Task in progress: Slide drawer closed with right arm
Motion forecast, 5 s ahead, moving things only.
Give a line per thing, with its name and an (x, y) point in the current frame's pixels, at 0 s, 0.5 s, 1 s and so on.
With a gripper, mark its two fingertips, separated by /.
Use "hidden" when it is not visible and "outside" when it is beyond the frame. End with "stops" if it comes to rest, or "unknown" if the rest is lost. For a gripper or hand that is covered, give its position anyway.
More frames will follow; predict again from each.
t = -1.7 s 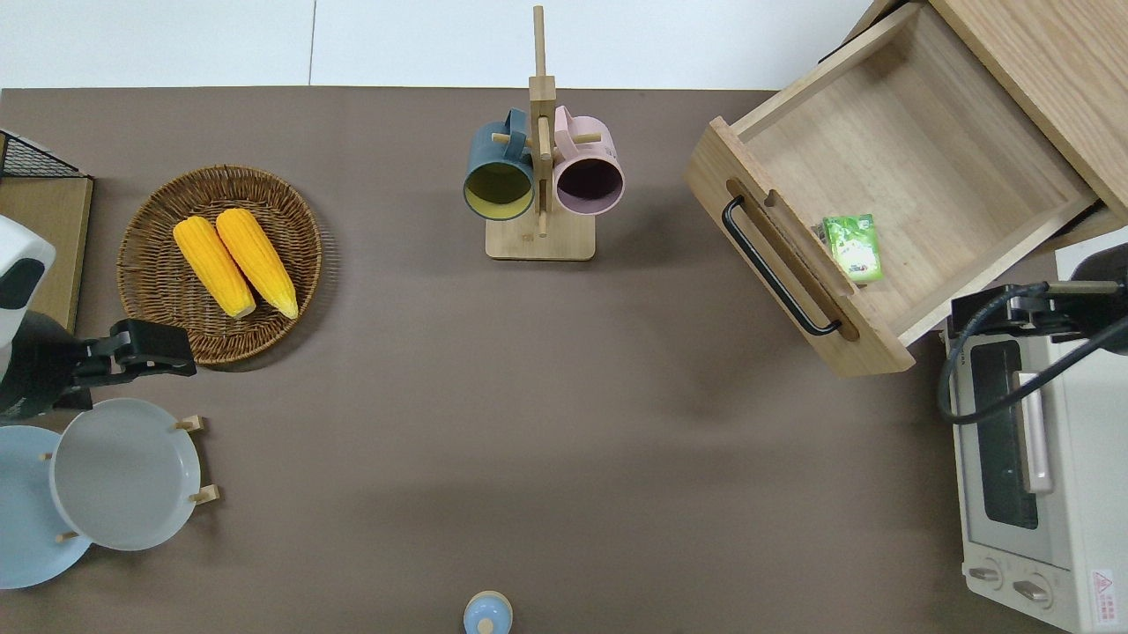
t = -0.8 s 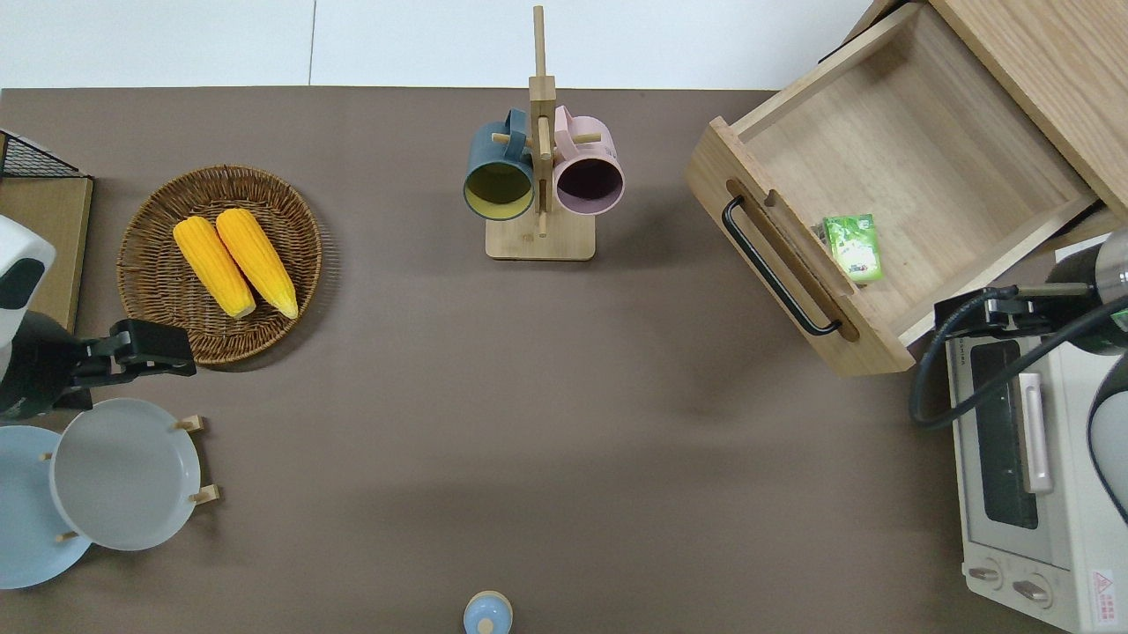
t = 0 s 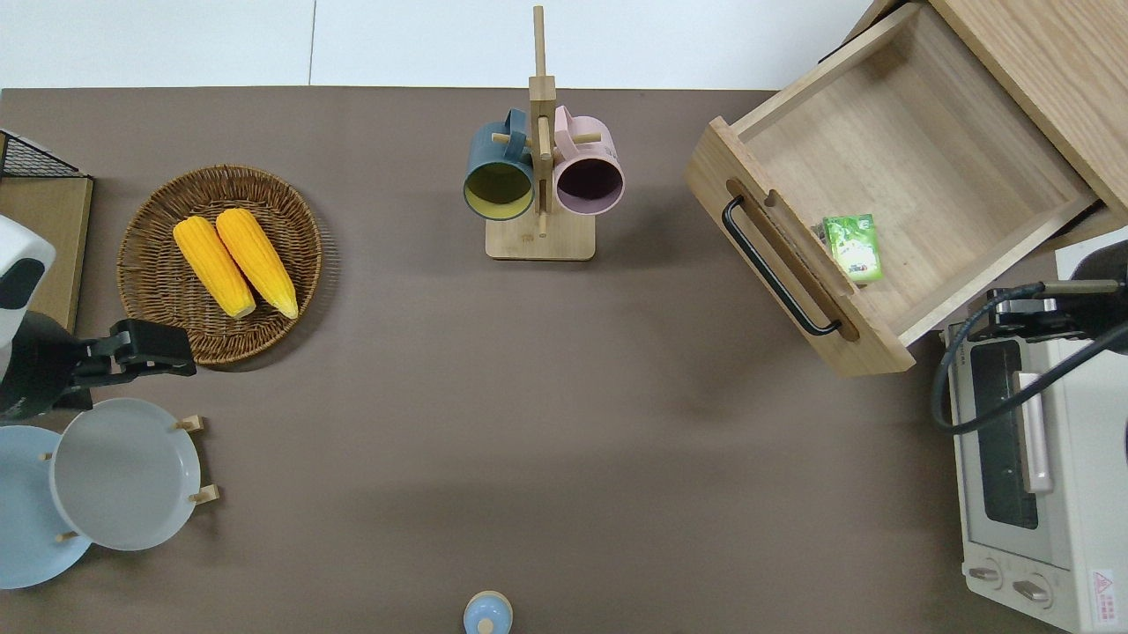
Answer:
wooden drawer with black handle: (895, 190) (895, 190) (895, 190) (895, 190) (895, 190) (895, 190) (895, 190) (907, 182) (918, 174) (934, 163) (966, 139)
right gripper: (987, 299)/(987, 329) (987, 306)/(989, 336) (937, 297)/(940, 332) (881, 286)/(887, 327) (800, 264)/(818, 312) (731, 247)/(749, 288) (663, 229)/(680, 264) (680, 211)/(697, 247) (698, 194)/(714, 229) (721, 177)/(736, 214) (765, 165)/(776, 208)

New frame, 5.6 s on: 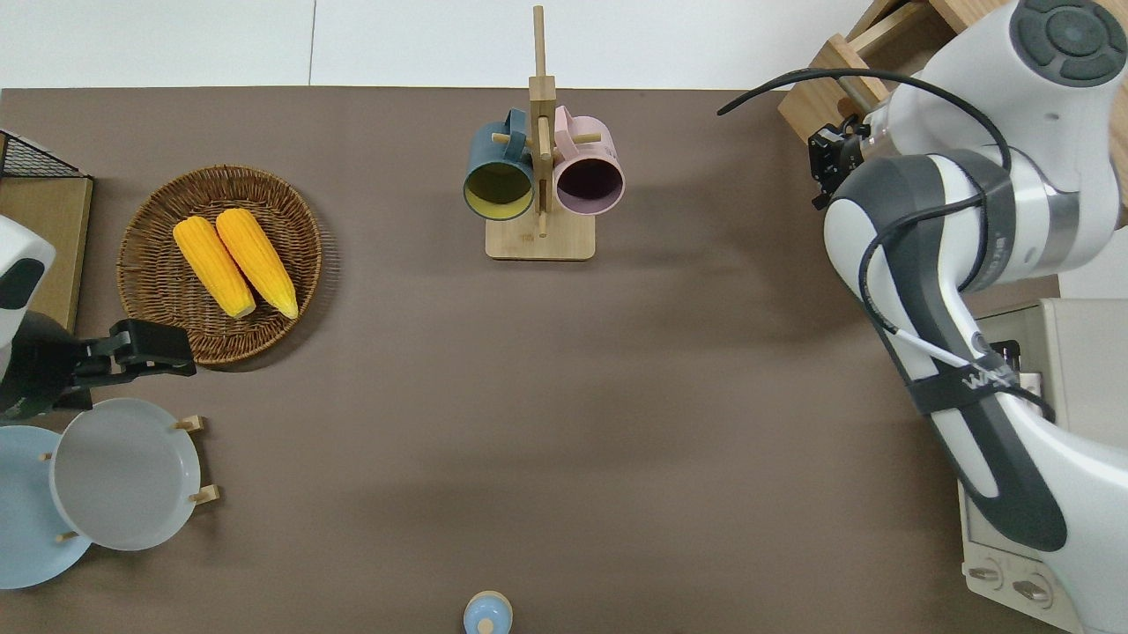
wooden drawer with black handle: (1005, 111) (1025, 96) (1046, 82) (1063, 70) stops
right gripper: (818, 150)/(825, 201) (856, 148)/(858, 198) (893, 146)/(890, 194) (924, 145)/(917, 193) (921, 147)/(913, 196) (871, 161)/(873, 212) (816, 203)/(831, 255) (882, 266)/(892, 307) (932, 295)/(939, 329) (954, 301)/(957, 332) (939, 298)/(941, 328)

